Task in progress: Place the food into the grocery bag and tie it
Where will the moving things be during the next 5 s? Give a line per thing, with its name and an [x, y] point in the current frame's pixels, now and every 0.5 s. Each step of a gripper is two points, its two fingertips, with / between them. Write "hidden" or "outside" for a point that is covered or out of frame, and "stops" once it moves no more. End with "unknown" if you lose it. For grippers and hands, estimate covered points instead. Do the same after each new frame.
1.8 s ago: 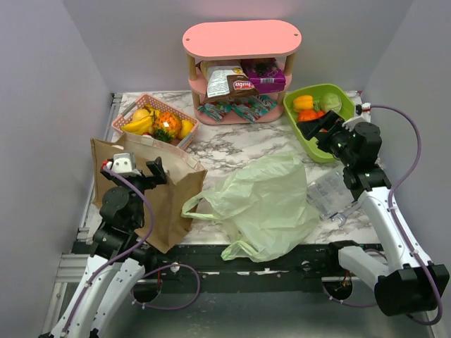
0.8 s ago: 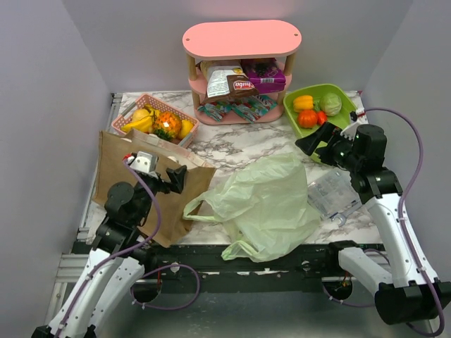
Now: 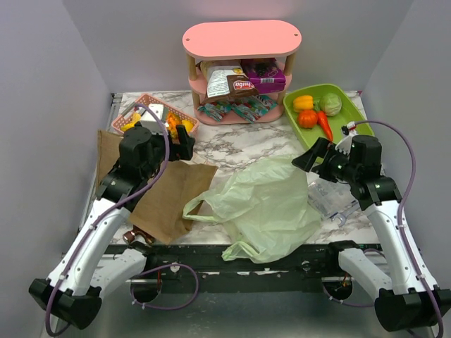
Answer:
light green plastic bag: [261, 208] [262, 210] [263, 212] [263, 205] [260, 196] [257, 201] [258, 204] stops
brown paper bag: [152, 185] [145, 196] [144, 196] [145, 195] [146, 194] [147, 194] [149, 193] [150, 189] stops
robot's left gripper: [167, 136]/[194, 138] [167, 167]/[191, 170] [160, 175]/[185, 180] [170, 178]/[192, 189] [178, 184]/[198, 197] [186, 192]/[202, 207] [197, 199]/[214, 214] [194, 194]/[212, 209] [204, 225]/[223, 240] [203, 234]/[224, 248] [207, 243]/[225, 259]
robot's right gripper: [295, 160]/[313, 168] [292, 164]/[309, 171] [290, 168]/[299, 171] [292, 164]/[292, 164] [281, 138]/[293, 143] [302, 146]/[324, 158] [294, 186]/[313, 200] [296, 180]/[316, 193] [302, 185]/[322, 200] [296, 186]/[313, 200] [293, 180]/[309, 193]

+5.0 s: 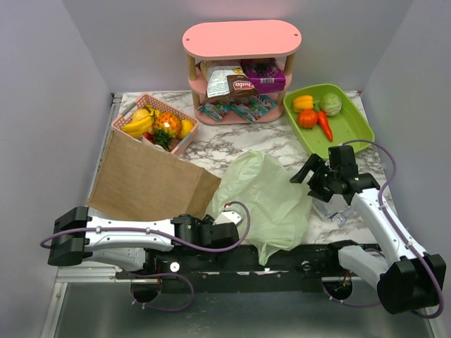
light green plastic bag: [261, 204] [261, 205] [265, 192] [268, 179] [266, 176] [263, 173] [260, 169] stops
robot's left gripper: [206, 244]/[224, 259] [215, 251]/[216, 252] [236, 218]/[237, 219] [248, 204]/[248, 204] [246, 206]/[246, 206] [243, 212]/[243, 212] [243, 212]/[243, 212] [243, 211]/[243, 211] [241, 211]/[241, 211] stops
robot's right gripper: [293, 180]/[309, 193] [293, 183]/[310, 195] [293, 160]/[313, 171] [299, 158]/[321, 169] [300, 183]/[316, 193] [294, 161]/[307, 169] [301, 137]/[323, 147] [303, 130]/[325, 141] [303, 115]/[321, 130] [307, 116]/[322, 132] [306, 116]/[319, 133]

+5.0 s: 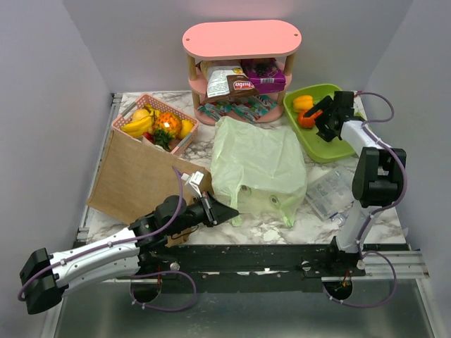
light green plastic bag: [258, 169] [256, 169] [256, 169] [255, 170] [256, 173] [258, 171] [259, 170] [261, 169] [265, 167] [267, 165] [262, 167]
small orange pumpkin: [307, 118] [307, 118] [307, 118] [309, 114] [313, 110] [304, 138] [296, 166] [287, 193] [289, 190] [287, 182] [281, 168]
robot's left gripper: [238, 211]/[238, 211] [234, 211]/[234, 211] [231, 211]/[231, 210] [229, 212]/[230, 212] [230, 211]/[230, 211] [233, 209]/[233, 209] [238, 204]/[238, 204] [249, 190]/[249, 190] [271, 179]/[271, 179] [275, 178]/[275, 178] [269, 178]/[270, 178]
robot's right gripper: [306, 116]/[319, 133] [306, 117]/[316, 134] [305, 116]/[312, 128] [308, 114]/[314, 124] [312, 110]/[318, 120] [303, 120]/[308, 126] [292, 151]/[297, 156] [290, 194]/[297, 200] [291, 197]/[299, 203] [286, 179]/[294, 186] [282, 166]/[291, 172]

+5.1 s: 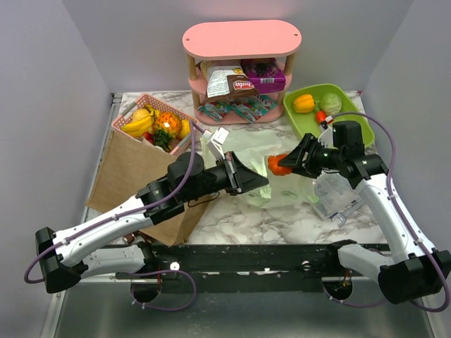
light green plastic bag: [259, 168] [255, 163] [253, 163] [252, 163] stops
small orange pumpkin: [280, 165] [269, 162] [254, 168] [249, 162] [248, 161] stops
robot's left gripper: [268, 179]/[268, 179] [259, 181]/[259, 181] [257, 180]/[257, 180] [256, 181]/[256, 181] [255, 182]/[255, 181] [252, 182]/[252, 182] [249, 184]/[249, 184] [246, 183]/[247, 183] [244, 185]/[244, 184] stops
robot's right gripper: [281, 163]/[290, 170] [266, 160]/[276, 166] [264, 156]/[280, 165] [266, 147]/[283, 154] [273, 134]/[291, 140] [287, 133]/[308, 142] [290, 118]/[313, 128] [293, 111]/[319, 118] [318, 115]/[341, 124] [322, 130]/[343, 139] [320, 124]/[339, 132]

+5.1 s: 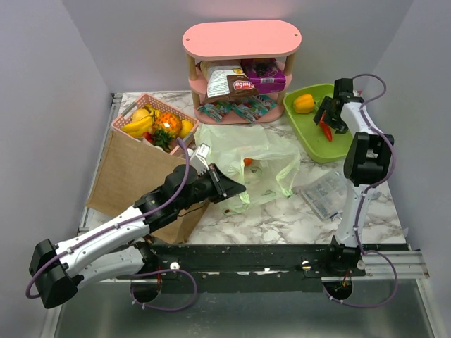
orange carrot: [324, 124] [319, 125] [318, 123] [316, 121] [315, 105] [313, 103] [304, 118] [291, 143] [284, 161] [279, 168] [271, 173]
robot's left gripper: [244, 186]/[244, 186] [247, 187]/[247, 186] [248, 187]/[248, 187] [248, 188]/[248, 188] [246, 186]/[246, 186] [246, 184]/[246, 184] [246, 180]/[246, 180] [249, 172]/[250, 172] [247, 153]/[248, 153] [250, 149]/[250, 149] [249, 154]/[249, 154]
robot's right gripper: [319, 125]/[337, 133] [313, 128]/[326, 134] [313, 128]/[325, 134] [314, 130]/[318, 132] [312, 112]/[316, 115] [311, 113]/[315, 116] [303, 130]/[306, 132] [293, 154]/[295, 156] [289, 186]/[292, 188] [284, 197]/[287, 199] [276, 176]/[280, 179]

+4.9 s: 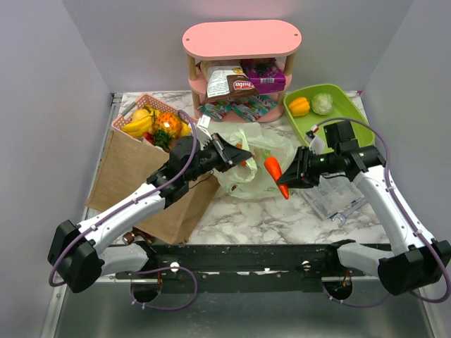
light green plastic bag: [252, 160] [247, 160] [245, 159] [246, 160] [247, 161] [247, 161] [247, 161] [248, 160] [266, 166] [271, 172] [264, 178]
small orange pumpkin: [243, 154] [241, 154] [245, 152] [243, 154] [242, 155] [242, 155] [242, 155] [246, 153] [275, 165] [285, 170] [284, 170]
orange carrot: [275, 175] [255, 166] [256, 158] [250, 166] [247, 171] [247, 171] [247, 171] [251, 169] [270, 176] [276, 182] [273, 186]
robot's left gripper: [250, 152]/[250, 152] [243, 160]/[244, 160] [241, 163]/[241, 163] [240, 164]/[241, 164] [240, 164]/[240, 163] [240, 164]/[240, 164] [240, 164]/[241, 164] [243, 166]/[243, 166] [264, 153]/[264, 153] [259, 164]/[262, 163] [233, 164]/[248, 164]
robot's right gripper: [279, 182]/[283, 185] [259, 172]/[263, 175] [256, 162]/[261, 166] [251, 153]/[264, 161] [269, 161]/[284, 165] [272, 180]/[287, 184] [269, 182]/[278, 184] [271, 166]/[271, 166] [295, 143]/[295, 143] [301, 157]/[301, 157] [297, 162]/[302, 163]

